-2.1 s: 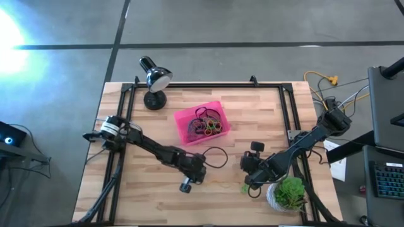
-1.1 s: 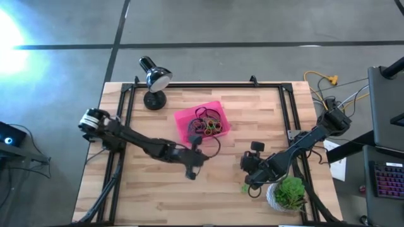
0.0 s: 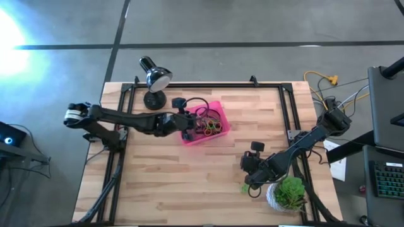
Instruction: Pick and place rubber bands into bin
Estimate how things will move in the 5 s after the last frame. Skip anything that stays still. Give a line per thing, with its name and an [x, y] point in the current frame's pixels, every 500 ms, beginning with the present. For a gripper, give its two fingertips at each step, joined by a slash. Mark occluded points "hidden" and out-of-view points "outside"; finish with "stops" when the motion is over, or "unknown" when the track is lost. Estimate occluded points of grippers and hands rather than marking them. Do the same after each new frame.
robot's left gripper: [196, 113]/[196, 113] [195, 115]/[195, 115] [195, 116]/[195, 116] [194, 116]/[194, 117] [193, 115]/[194, 120] [184, 138]/[184, 144] [177, 164]/[175, 170] stops
robot's right gripper: [244, 160]/[245, 158] [244, 160]/[245, 158] [243, 160]/[244, 158] [243, 160]/[244, 158] [240, 162]/[241, 160] [238, 183]/[237, 181] [239, 187]/[239, 182] [244, 190]/[244, 182] [246, 193]/[246, 185] [247, 190]/[247, 189] [241, 185]/[241, 185]

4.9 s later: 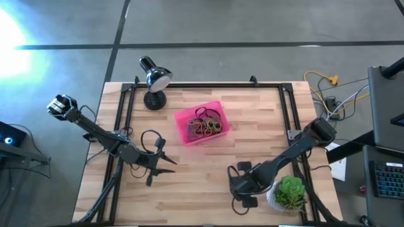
robot's left gripper: [177, 164]/[175, 171] [177, 164]/[175, 171] [177, 165]/[175, 171] [177, 165]/[175, 171] [177, 165]/[175, 171] [179, 141]/[179, 147] [173, 129]/[174, 135] [162, 127]/[164, 133] [155, 127]/[156, 133] [153, 128]/[155, 134] [149, 136]/[149, 143]
robot's right gripper: [243, 187]/[243, 187] [221, 157]/[221, 157] [213, 122]/[213, 122] [208, 119]/[208, 118] [206, 121]/[206, 114] [210, 120]/[210, 113] [235, 131]/[235, 124] [246, 137]/[246, 129] [254, 141]/[254, 134] [260, 138]/[259, 131] [259, 134]/[259, 128]

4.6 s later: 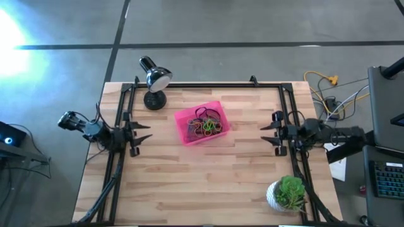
robot's left gripper: [153, 129]/[154, 135] [151, 138]/[151, 145] [158, 140]/[157, 146] [160, 135]/[160, 141] [161, 136]/[160, 141] [162, 135]/[162, 141] [163, 130]/[163, 135] stops

